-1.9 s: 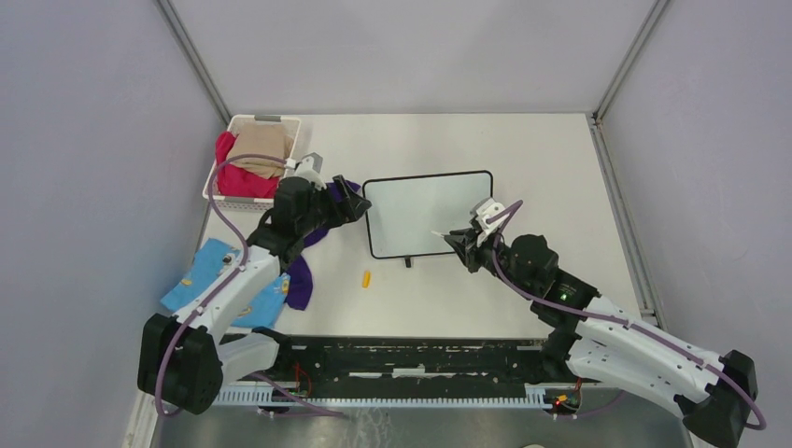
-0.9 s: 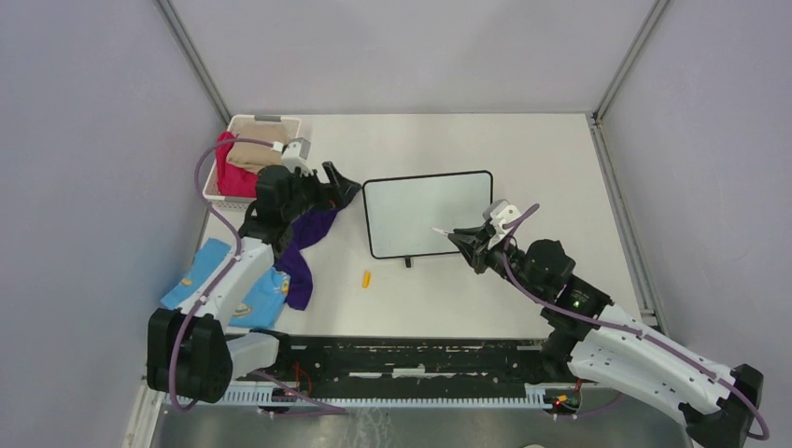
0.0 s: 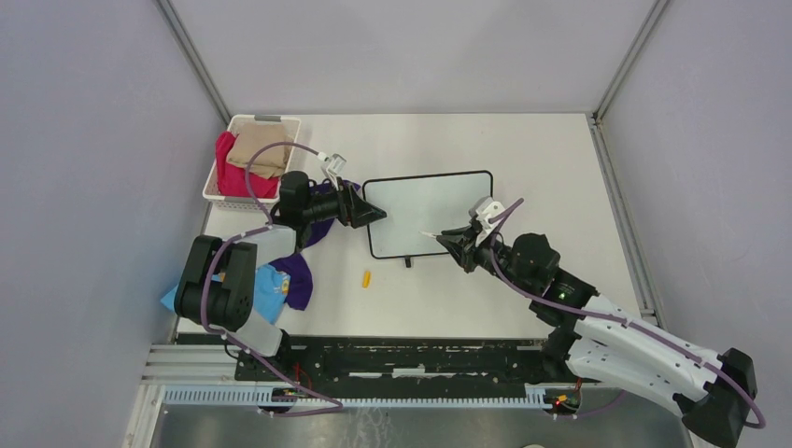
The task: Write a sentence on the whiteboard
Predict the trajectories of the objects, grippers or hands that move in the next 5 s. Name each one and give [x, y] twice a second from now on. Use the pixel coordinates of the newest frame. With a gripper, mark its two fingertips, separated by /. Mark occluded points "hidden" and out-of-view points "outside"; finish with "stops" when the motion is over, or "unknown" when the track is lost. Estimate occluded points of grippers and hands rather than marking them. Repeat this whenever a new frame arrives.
white marker with orange tip: [439, 238] [434, 235] [433, 235] [424, 232] [415, 230] [418, 226] [414, 224] [407, 221] [401, 218] [397, 216] [392, 215]
robot's left gripper: [376, 207]/[385, 213] [379, 215]/[385, 219] [380, 221]/[383, 223] stops
robot's right gripper: [438, 236]/[440, 234] [434, 234]/[436, 231] [433, 234]/[435, 232] [426, 236]/[428, 233] [414, 226]/[416, 224] [416, 222]/[419, 220] [411, 221]/[413, 219] [405, 205]/[407, 203] [404, 202]/[406, 200] [401, 200]/[404, 198] [398, 198]/[401, 196]

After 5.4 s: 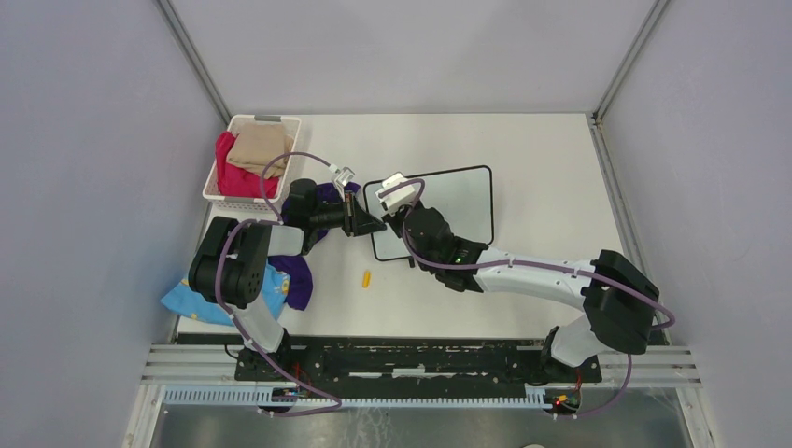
white marker with orange tip: [389, 214] [386, 215] [388, 215] [391, 219] [396, 224] [401, 221] [404, 212] stops
robot's right gripper: [395, 197]/[398, 196] [393, 201]/[396, 199] [398, 201]/[401, 199] [399, 207]/[402, 205] [393, 212]/[396, 210] [416, 205]/[418, 203] [406, 200]/[409, 198] stops

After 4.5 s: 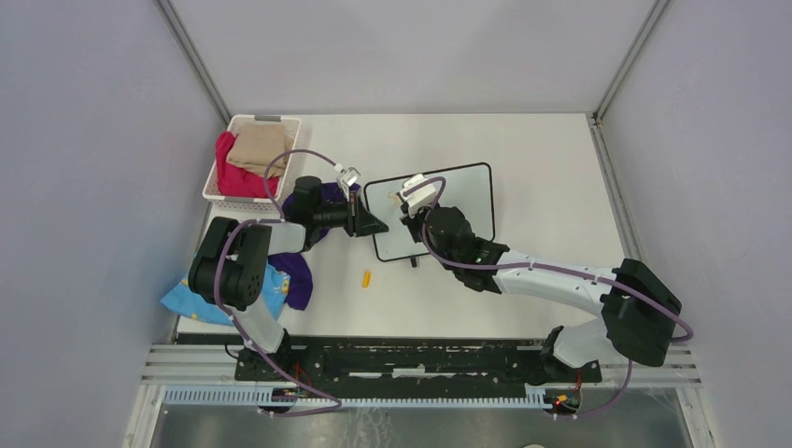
white marker with orange tip: [405, 213] [405, 209] [407, 209] [410, 210] [411, 209] [412, 204] [417, 204] [421, 205] [428, 205] [425, 202] [423, 199]
robot's right gripper: [407, 206]/[410, 204] [406, 201]/[409, 199] [408, 197]/[410, 195] [413, 202]/[415, 200] [413, 202]/[416, 200] [412, 196]/[415, 194] [420, 195]/[423, 193] [424, 199]/[426, 197] [428, 195]/[431, 193] stops

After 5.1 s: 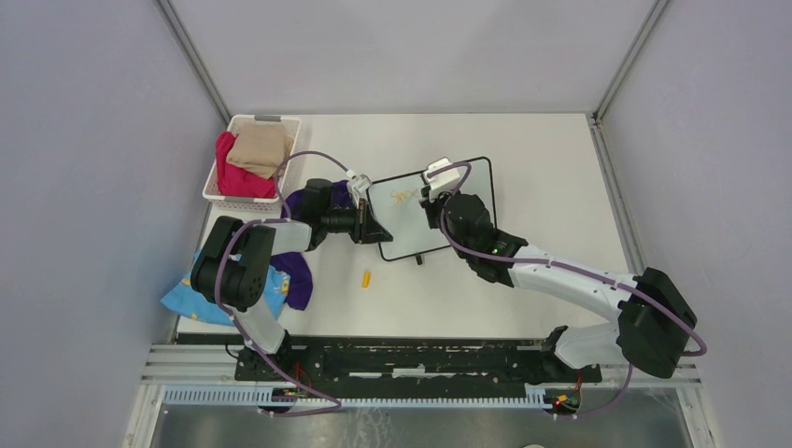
white marker with orange tip: [423, 198] [424, 200] [432, 203] [434, 199] [435, 195] [438, 193] [444, 201] [444, 197] stops
robot's right gripper: [426, 192]/[429, 190] [427, 194]/[430, 193] [432, 195]/[435, 194] [436, 181]/[439, 180] [433, 179]/[436, 178] [437, 190]/[440, 189] [443, 199]/[446, 198] [441, 190]/[444, 189] stops

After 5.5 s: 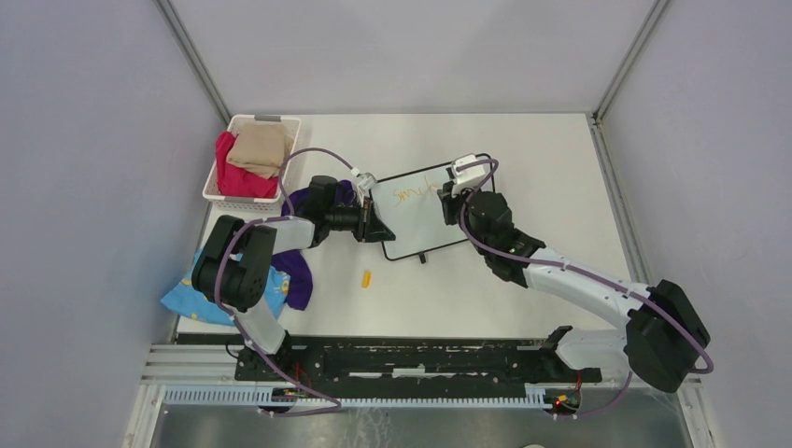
white marker with orange tip: [443, 192] [453, 195] [464, 198] [463, 199] [462, 199] [457, 201] [442, 202] [426, 203] stops
robot's right gripper: [442, 189]/[445, 188] [452, 193]/[456, 192] [462, 194]/[465, 193] [461, 192]/[464, 191] [459, 194]/[462, 193] [465, 192]/[468, 191] [431, 198]/[434, 197] [422, 193]/[425, 192] [425, 190]/[428, 189] stops

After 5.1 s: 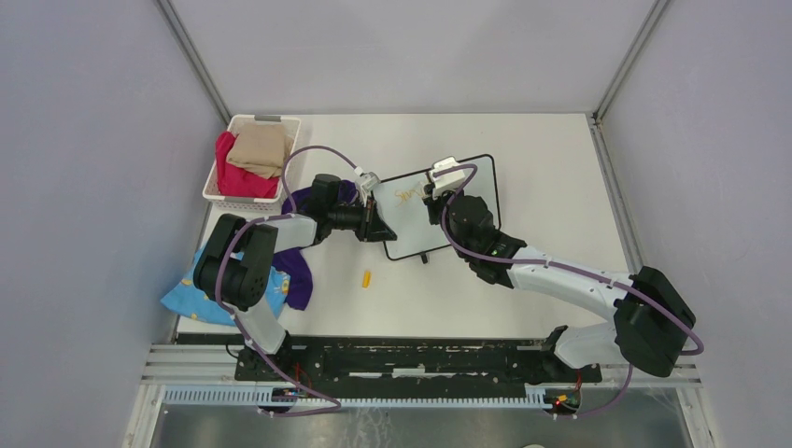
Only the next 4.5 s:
white marker with orange tip: [427, 197] [432, 194] [437, 191] [444, 204] [453, 228] [451, 225] [448, 218] [444, 215] [436, 226] [428, 239]
robot's right gripper: [428, 186]/[431, 184] [429, 186]/[432, 185] [429, 187]/[432, 186] [447, 190]/[450, 188] [451, 226]/[454, 224] [452, 204]/[455, 203] [446, 207]/[449, 205] [439, 212]/[442, 210] [436, 219]/[439, 217] [424, 231]/[427, 229]

